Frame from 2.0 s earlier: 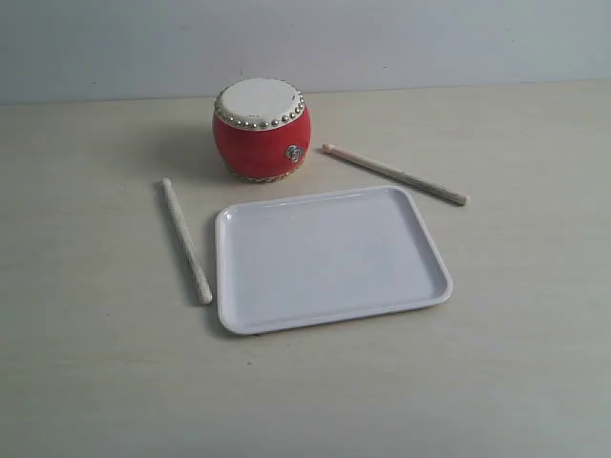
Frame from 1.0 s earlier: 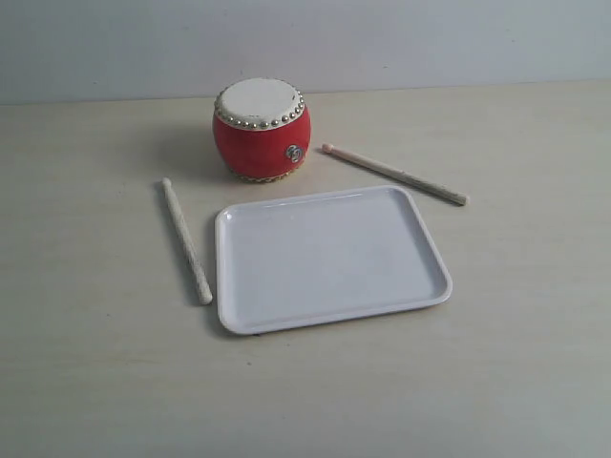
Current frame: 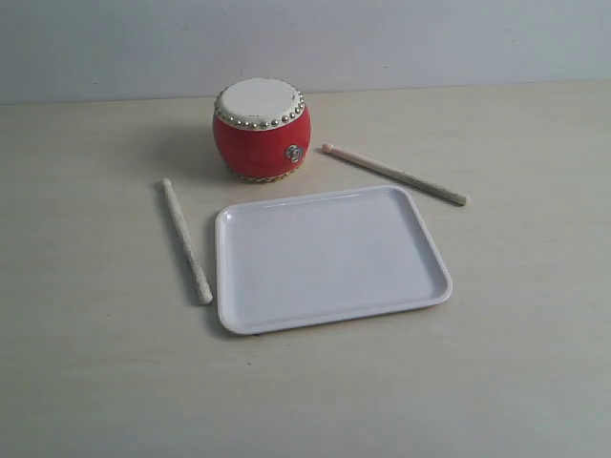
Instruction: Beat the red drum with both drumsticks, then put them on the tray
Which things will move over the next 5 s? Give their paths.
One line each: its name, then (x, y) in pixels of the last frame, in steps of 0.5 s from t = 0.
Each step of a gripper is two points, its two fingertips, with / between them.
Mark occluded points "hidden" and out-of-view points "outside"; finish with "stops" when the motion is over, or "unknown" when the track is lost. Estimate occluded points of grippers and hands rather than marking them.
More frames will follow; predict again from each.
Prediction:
robot's right gripper: outside outside outside outside (608, 105)/(609, 105) (473, 132)/(473, 132) (436, 168)/(445, 159) (432, 185)/(440, 170) (432, 188)/(440, 173) (432, 189)/(440, 173) (429, 196)/(436, 181)

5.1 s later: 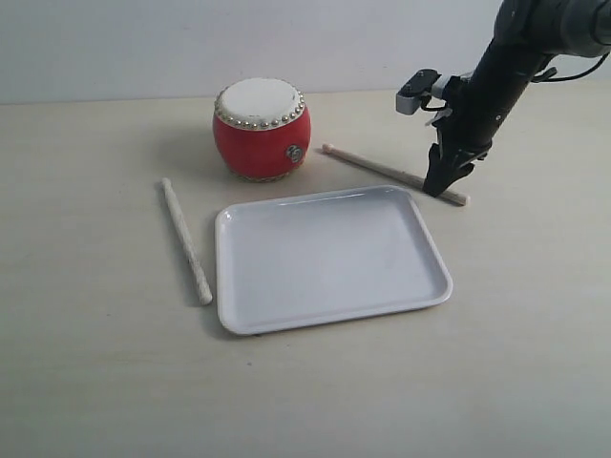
wooden drumstick: (394, 175) (394, 175) (395, 175) (406, 154) (418, 116) (407, 109) (396, 101) (364, 103) (300, 121) (247, 143) (241, 183)
robot's right gripper: (429, 197)/(436, 182) (427, 196)/(436, 182) (427, 200)/(435, 188) (433, 196)/(438, 190) (462, 123)/(472, 118) (436, 41)/(448, 40) (426, 108)/(436, 110) (422, 189)/(429, 187) (342, 236)/(348, 228) (298, 225)/(308, 218) (281, 261)/(290, 258)

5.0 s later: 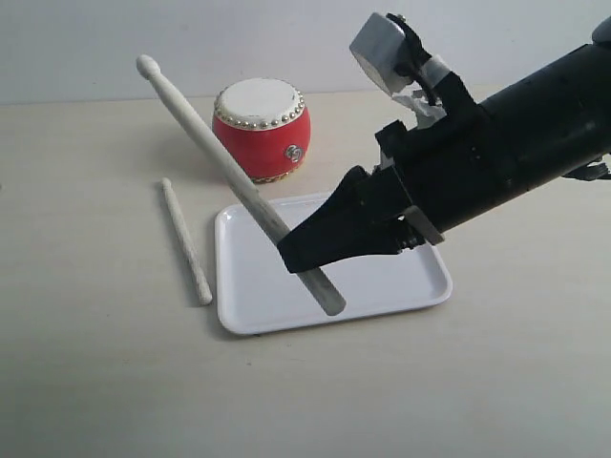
wooden drumstick: (241, 186) (248, 181) (248, 181) (242, 170) (229, 136) (185, 141) (147, 163) (121, 187) (118, 191) (128, 186) (129, 182)
robot's left gripper: outside (82, 159)/(82, 158) (103, 263)/(103, 263) (145, 176)/(145, 176) (149, 186)/(148, 164) (151, 198)/(146, 139) (151, 197)/(146, 140) (150, 193)/(146, 146) (151, 197)/(146, 144) (153, 218)/(151, 165) (151, 205)/(150, 167)
robot's right gripper: (281, 262)/(290, 259) (277, 249)/(288, 248) (272, 246)/(283, 246) (267, 242)/(277, 243) (241, 186)/(252, 193) (183, 219)/(196, 227) (135, 235)/(153, 244) (103, 244)/(123, 255) (112, 250)/(132, 259) (114, 249)/(134, 257) (113, 245)/(133, 254)

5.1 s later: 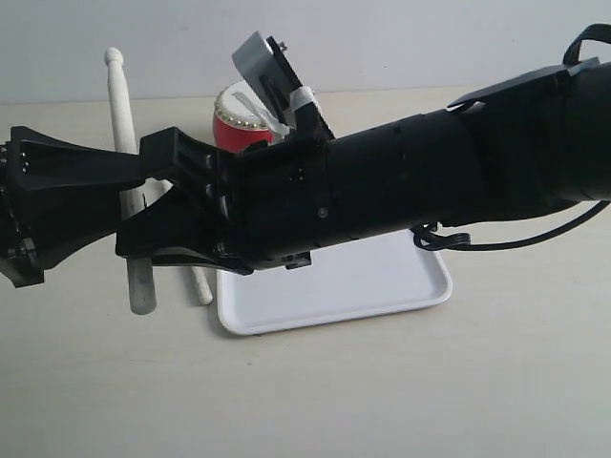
wooden drumstick: (129, 181) (122, 184) (114, 182) (86, 171) hidden hidden hidden hidden hidden hidden hidden
wooden drumstick: (187, 241) (187, 241) (187, 241) (187, 241) (187, 241) (187, 241) (187, 241) (187, 241) (185, 242) (228, 196) (270, 150)
robot's left gripper: (152, 208)/(150, 171) (153, 218)/(153, 187) (153, 213)/(153, 196) (81, 234)/(90, 229) outside outside outside outside outside outside outside
robot's right gripper: (111, 246)/(132, 255) (106, 249)/(127, 258) (96, 249)/(126, 262) (130, 217)/(216, 215) (144, 202)/(221, 189) (170, 247)/(228, 228) (153, 278)/(204, 248) (160, 294)/(204, 266) (179, 292)/(202, 278) (177, 261)/(191, 253) (182, 113)/(199, 104)

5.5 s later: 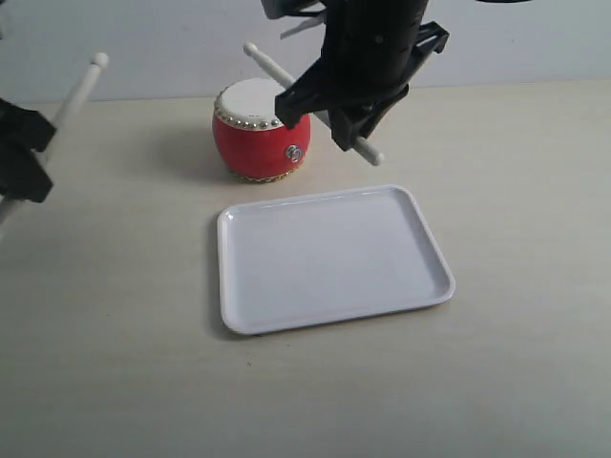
wooden drumstick: (42, 152) (119, 138) (165, 117) (185, 138) (200, 170) (198, 119) (197, 105) (197, 100) (197, 95) (200, 114) (203, 132)
wooden drumstick: (313, 104) (318, 119) (313, 110) (316, 79) (320, 44) (305, 76) (304, 105) (305, 133) (306, 160) (304, 133) (302, 106)
robot's left gripper: (35, 194)/(52, 196) (144, 187)/(158, 192) (159, 150)/(173, 154) (165, 108)/(179, 112) (188, 200)/(201, 203) (180, 125)/(194, 128) (202, 157)/(216, 159) (196, 193)/(209, 195) (191, 141)/(204, 143) (196, 187)/(209, 189) (198, 170)/(211, 172)
robot's right gripper: (339, 147)/(352, 140) (371, 188)/(383, 179) (341, 152)/(354, 144) (346, 193)/(359, 187) (332, 94)/(347, 89) (323, 196)/(336, 191) (327, 210)/(339, 205) (313, 120)/(328, 116) (322, 213)/(335, 208) (324, 147)/(338, 142) (318, 175)/(331, 170)

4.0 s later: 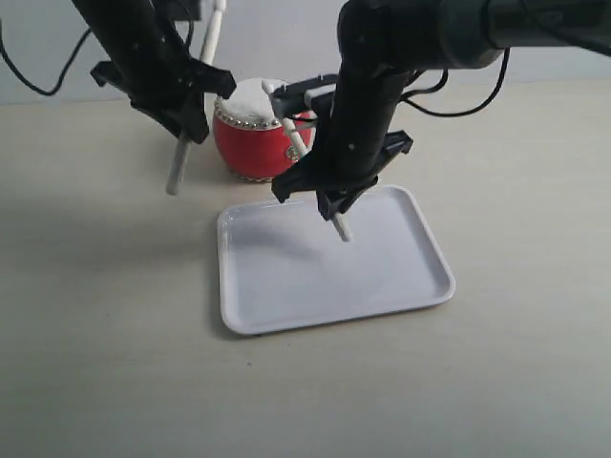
wooden drumstick: (197, 95) (200, 114) (203, 132) (167, 30) (113, 24) (74, 140) (61, 188) stops
wooden drumstick: (306, 160) (304, 133) (302, 106) (305, 163) (323, 73) (314, 75) (310, 91) (314, 110) (316, 118) (322, 128) (331, 151)
robot's left gripper: (191, 141)/(204, 143) (196, 187)/(209, 189) (198, 170)/(211, 172) (176, 66)/(191, 67) (125, 66)/(142, 67) (90, 206)/(107, 209) (83, 250)/(100, 253) (85, 245)/(101, 248) stops
robot's right gripper: (322, 213)/(335, 208) (324, 147)/(338, 142) (318, 175)/(331, 170) (316, 222)/(329, 218) (344, 135)/(357, 128) (328, 138)/(341, 132) (325, 140)/(339, 134) (342, 194)/(355, 188) (342, 193)/(355, 187) (355, 196)/(366, 187) (422, 177)/(417, 164)

